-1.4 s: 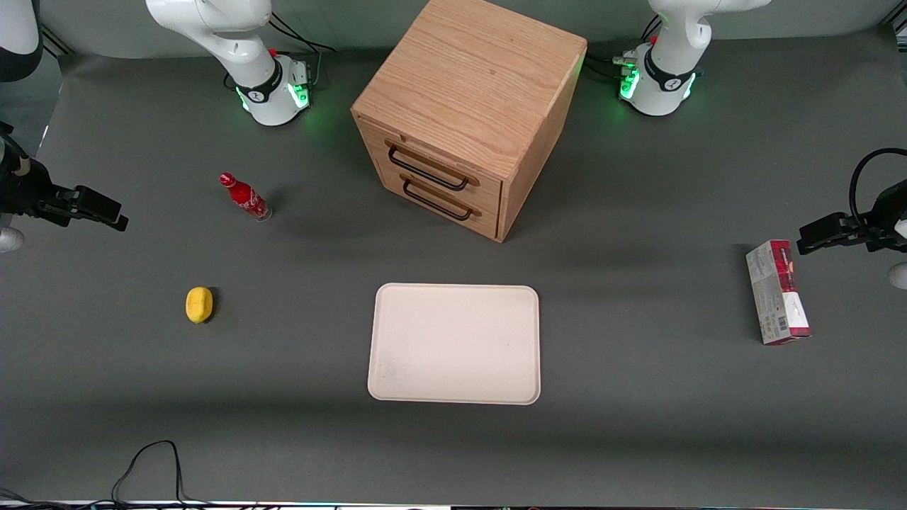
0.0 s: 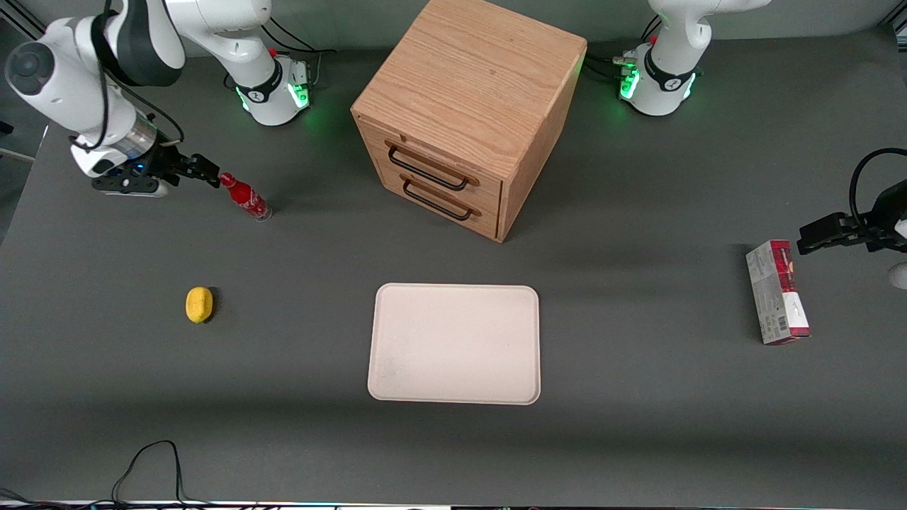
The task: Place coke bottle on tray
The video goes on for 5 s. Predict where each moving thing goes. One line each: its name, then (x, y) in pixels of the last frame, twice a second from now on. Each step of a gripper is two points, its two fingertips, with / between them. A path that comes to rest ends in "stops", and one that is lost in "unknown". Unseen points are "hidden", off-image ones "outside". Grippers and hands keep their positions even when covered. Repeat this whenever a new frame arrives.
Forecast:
red coke bottle: (247, 197) (247, 197) (247, 197) (247, 197) (248, 200) (220, 214) (209, 245) (260, 284) (313, 315) (366, 345) (389, 361)
gripper: (179, 183)/(217, 185) (203, 186)/(238, 187) (209, 186)/(244, 184) (222, 187)/(241, 186) (226, 188)/(238, 188) (195, 200)/(209, 199) (174, 226)/(191, 226) (229, 270)/(246, 269) (308, 304)/(325, 303) (360, 339)/(376, 339) (369, 352)/(383, 352)

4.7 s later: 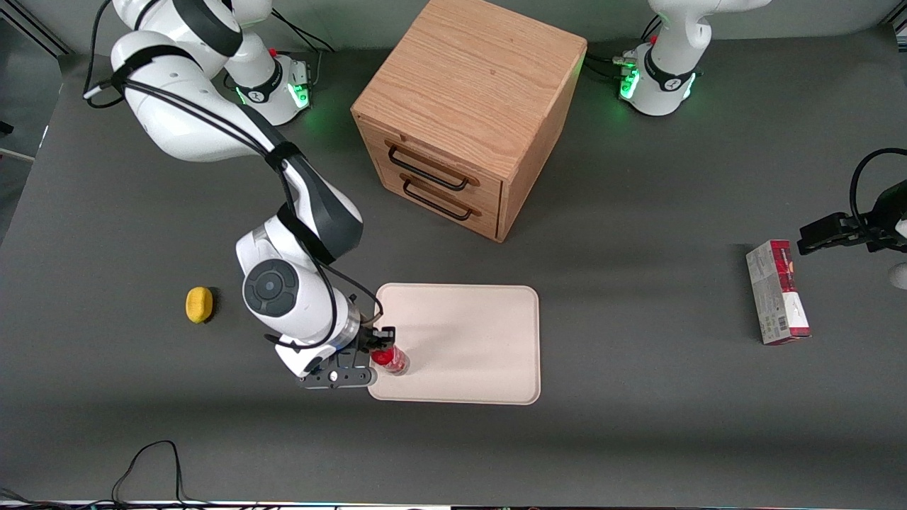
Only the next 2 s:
gripper: (370, 349)/(384, 348) (367, 353)/(382, 352) (355, 357)/(392, 356) (304, 341)/(350, 341) (149, 255)/(201, 256)

